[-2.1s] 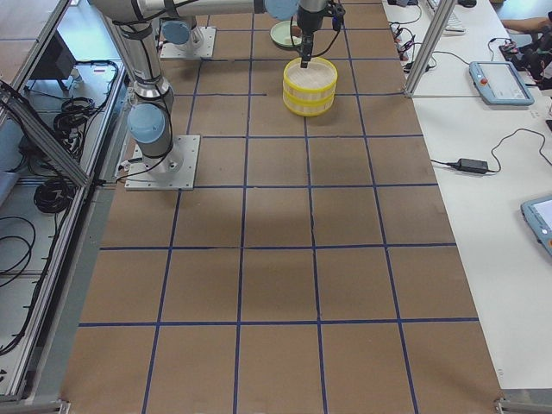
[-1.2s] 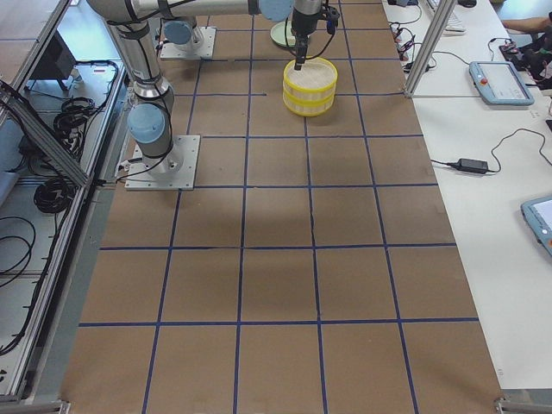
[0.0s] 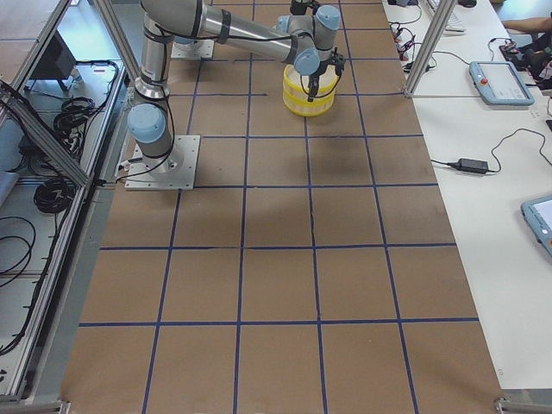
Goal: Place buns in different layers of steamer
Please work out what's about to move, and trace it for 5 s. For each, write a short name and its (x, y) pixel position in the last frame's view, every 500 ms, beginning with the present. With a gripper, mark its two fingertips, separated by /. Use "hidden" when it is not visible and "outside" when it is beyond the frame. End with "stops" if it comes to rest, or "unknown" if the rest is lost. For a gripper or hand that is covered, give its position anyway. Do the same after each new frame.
yellow steamer layer: (310, 80) (310, 82) (312, 86) (313, 90) (315, 98) (315, 99) (315, 99) (315, 99) (315, 97) (315, 93) (315, 87)
robot's left gripper: (291, 29)/(290, 39) (290, 35)/(290, 43) (294, 31)/(294, 39) (294, 31)/(294, 38) (293, 35)/(293, 37) (297, 21)/(297, 22) (300, 26)/(300, 27) (306, 58)/(306, 58) (308, 64)/(310, 68) (310, 52)/(313, 62) (312, 20)/(310, 32)
robot's right gripper: (310, 86)/(310, 100) (309, 94)/(309, 97) (309, 92)/(309, 93) (316, 104)/(316, 105) (319, 113)/(319, 114) (319, 113)/(319, 114) (318, 113)/(318, 114) (318, 112)/(318, 114) (318, 111)/(318, 112) (317, 108)/(318, 109) (316, 102)/(316, 104)

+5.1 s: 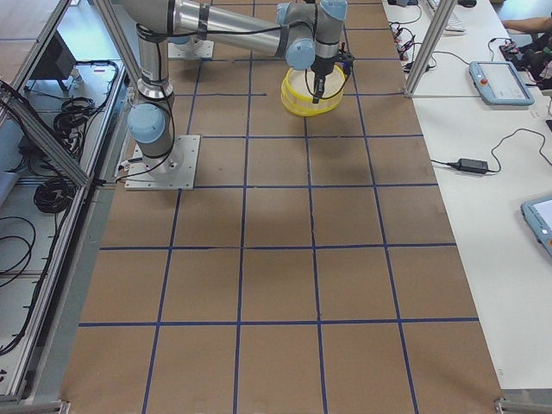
robot's left gripper: (311, 16)/(308, 27) (298, 14)/(294, 25) (296, 18)/(292, 29) (296, 18)/(293, 29) (295, 22)/(292, 32) (294, 22)/(293, 26) (301, 14)/(300, 15) (305, 17)/(305, 18) (307, 32)/(307, 32) (308, 53)/(308, 54) (306, 50)/(309, 58)
robot's right gripper: (315, 101)/(315, 102) (311, 91)/(310, 92) (308, 89)/(308, 90) (307, 91)/(307, 92) (306, 93)/(305, 94) (304, 93)/(304, 94) (305, 92)/(305, 93) (307, 89)/(306, 94) (313, 80)/(313, 94) stops

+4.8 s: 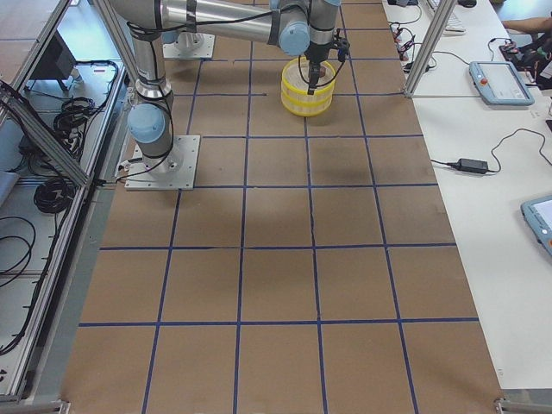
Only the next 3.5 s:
robot's left gripper: (306, 53)/(309, 58) (305, 41)/(306, 52) (305, 19)/(302, 32) (302, 2)/(300, 15) outside/(295, 2) outside outside outside
robot's right gripper: (311, 78)/(310, 93) (307, 73)/(307, 89) (306, 70)/(306, 86) (306, 70)/(306, 86) (304, 66)/(304, 82) (304, 64)/(304, 80) (300, 57)/(301, 74) (299, 54)/(301, 71)

